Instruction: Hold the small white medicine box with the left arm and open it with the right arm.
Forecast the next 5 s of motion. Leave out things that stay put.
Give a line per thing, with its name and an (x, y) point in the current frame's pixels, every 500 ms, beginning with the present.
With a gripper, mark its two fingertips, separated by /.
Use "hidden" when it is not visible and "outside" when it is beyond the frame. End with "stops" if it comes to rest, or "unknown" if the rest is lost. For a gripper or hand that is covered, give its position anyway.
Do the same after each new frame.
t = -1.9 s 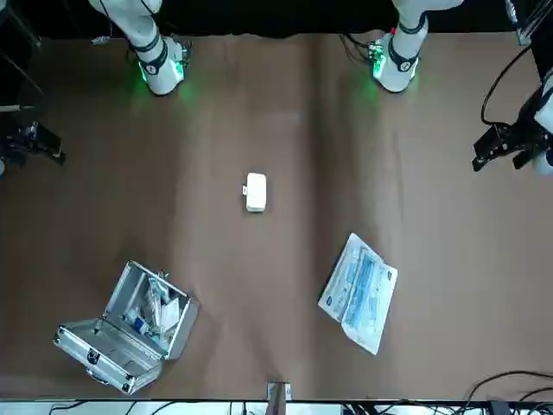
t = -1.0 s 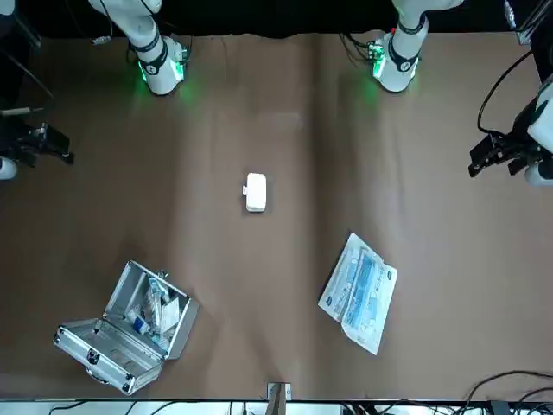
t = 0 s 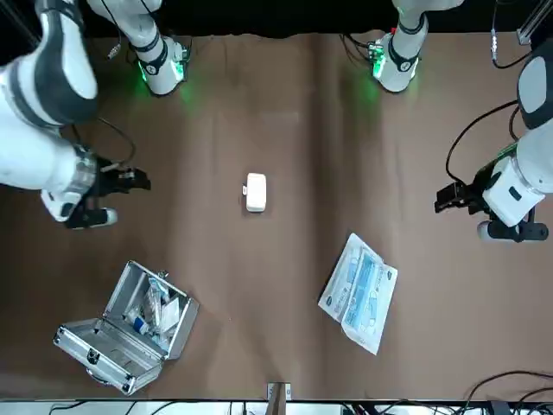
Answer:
left gripper: (150, 182)/(149, 188) (169, 184)/(169, 189) (179, 189)/(179, 194) (191, 196)/(191, 201) (206, 201)/(206, 206) (218, 200)/(219, 204) (224, 197)/(226, 201) (229, 195)/(231, 199) (234, 195)/(234, 198) (235, 194)/(236, 198) (237, 192)/(238, 195)
right gripper: (435, 205)/(436, 211) (444, 211)/(444, 223) (421, 216)/(424, 247) (399, 217)/(401, 261) (372, 211)/(368, 252) (345, 200)/(335, 235) (322, 190)/(309, 221) (295, 183)/(284, 211) (278, 184)/(268, 211) (267, 187)/(258, 212) (265, 190)/(258, 211)

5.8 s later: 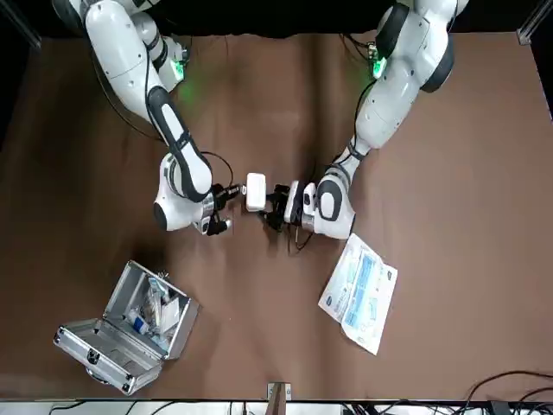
left gripper: (241, 188)/(242, 191) (242, 187)/(243, 191) (243, 187)/(244, 190) (246, 184)/(247, 188) (251, 179)/(252, 184) (256, 177)/(258, 181) (262, 174)/(263, 178) (265, 173)/(266, 176) (267, 173)/(268, 176) (271, 174)/(271, 177) (276, 176)/(277, 180)
right gripper: (263, 195)/(257, 211) (263, 195)/(257, 211) (263, 195)/(257, 211) (263, 195)/(257, 211) (263, 195)/(257, 211) (263, 195)/(257, 211) (263, 195)/(257, 211) (265, 193)/(258, 214) (272, 194)/(264, 222) (294, 200)/(284, 230) (324, 206)/(311, 236)

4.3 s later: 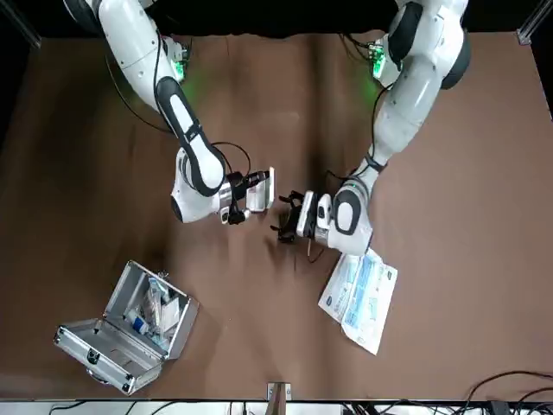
left gripper: (269, 173)/(270, 176) (273, 175)/(274, 178) (280, 178)/(281, 182) (282, 180)/(283, 184) (281, 181)/(282, 185) (268, 186)/(269, 190) (255, 191)/(256, 195) (236, 196)/(238, 200) (202, 200)/(204, 204) (168, 199)/(169, 204) (141, 190)/(141, 196)
right gripper: (279, 198)/(270, 227) (311, 203)/(299, 232) (338, 209)/(326, 241) (379, 221)/(369, 254) (404, 234)/(397, 271) (411, 239)/(407, 263) (418, 244)/(416, 255) (427, 244)/(426, 250) (433, 229)/(434, 235) (442, 210)/(442, 216) (451, 201)/(451, 208)

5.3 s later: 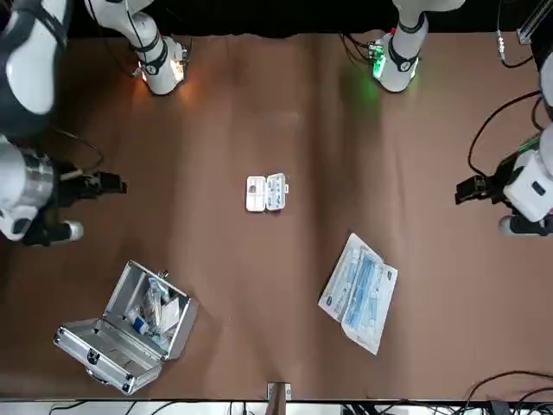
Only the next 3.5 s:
left gripper: (126, 185)/(126, 191) (108, 173)/(108, 179) (88, 163)/(87, 169) (73, 156)/(71, 162) (65, 148)/(63, 154) (60, 150)/(58, 156) stops
right gripper: (455, 196)/(456, 203) (480, 193)/(481, 200) (477, 187)/(480, 194) (476, 183)/(478, 191) (464, 176)/(467, 183) (470, 176)/(473, 182) stops

